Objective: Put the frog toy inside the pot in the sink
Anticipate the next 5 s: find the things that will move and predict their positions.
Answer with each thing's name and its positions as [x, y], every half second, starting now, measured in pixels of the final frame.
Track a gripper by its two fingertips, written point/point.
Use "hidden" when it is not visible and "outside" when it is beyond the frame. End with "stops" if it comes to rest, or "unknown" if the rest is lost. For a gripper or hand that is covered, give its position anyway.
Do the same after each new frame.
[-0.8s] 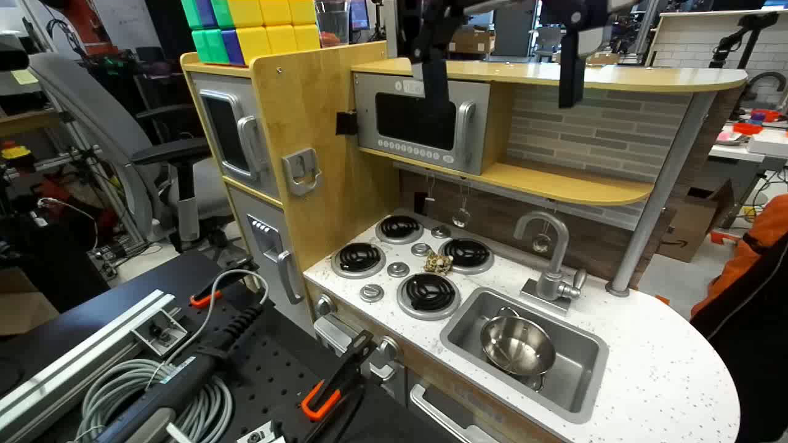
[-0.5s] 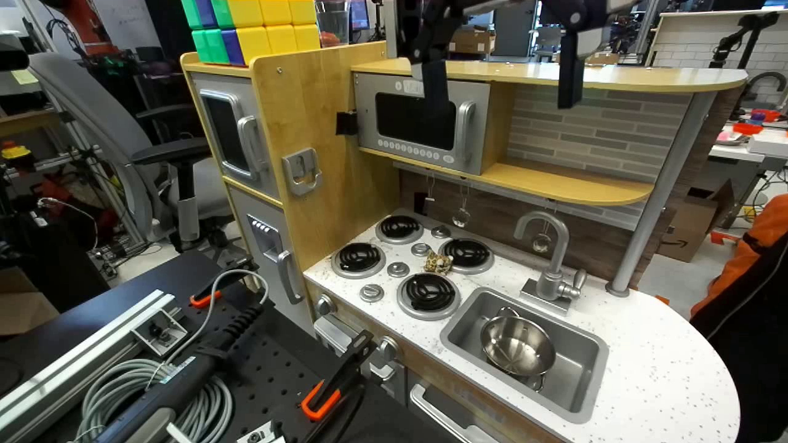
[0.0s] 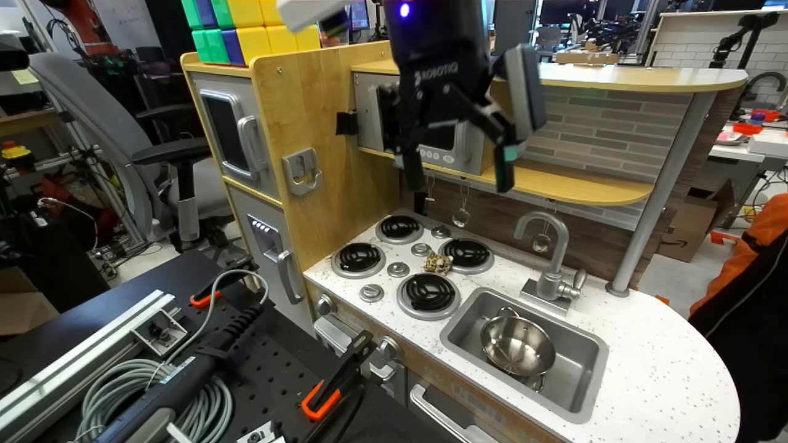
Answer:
small mottled frog toy: [438, 263] [438, 263] [438, 263] [438, 263] [438, 263] [438, 263] [438, 263] hidden hidden hidden [534, 325]
gripper: [505, 190]/[422, 191] [440, 254]/[385, 249] [443, 251]/[390, 243] [450, 247]/[409, 235] [441, 252]/[406, 242] [452, 259]/[420, 250] [453, 273]/[430, 267] [446, 273]/[440, 271] [458, 283]/[457, 283] [517, 315]/[515, 314] [534, 313]/[516, 298]

